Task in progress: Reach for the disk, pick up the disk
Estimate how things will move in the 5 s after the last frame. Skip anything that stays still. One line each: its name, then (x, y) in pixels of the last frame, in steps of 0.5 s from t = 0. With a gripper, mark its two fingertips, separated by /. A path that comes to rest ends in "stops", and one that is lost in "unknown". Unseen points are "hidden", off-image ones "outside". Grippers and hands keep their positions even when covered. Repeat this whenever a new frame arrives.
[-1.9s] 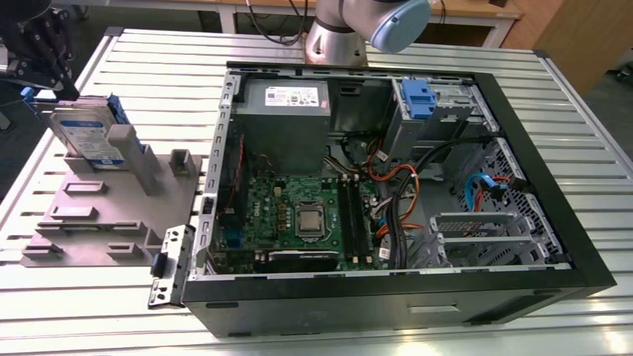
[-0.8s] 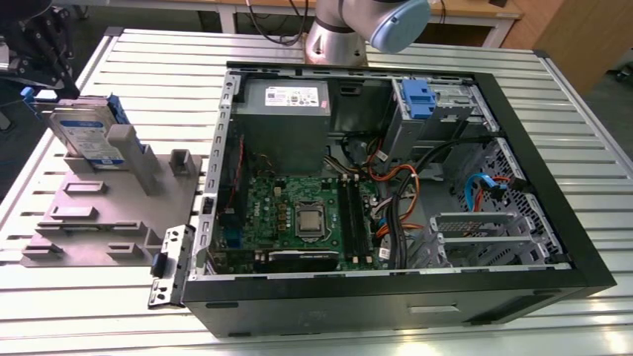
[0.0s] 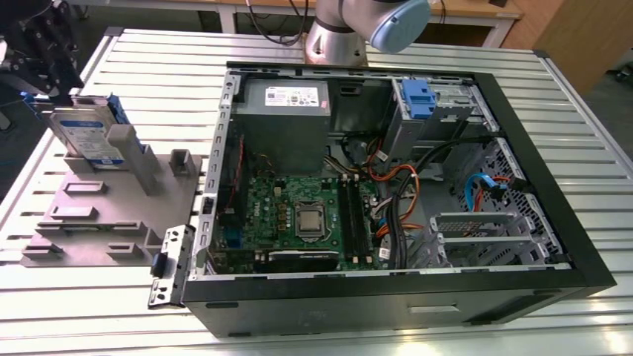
gripper: (76, 100)/(69, 113) (78, 95)/(65, 117) (80, 93)/(65, 118) (83, 96)/(69, 121) (82, 98)/(68, 123) (82, 100)/(69, 125) (83, 104)/(71, 129) (85, 107)/(74, 132) stops

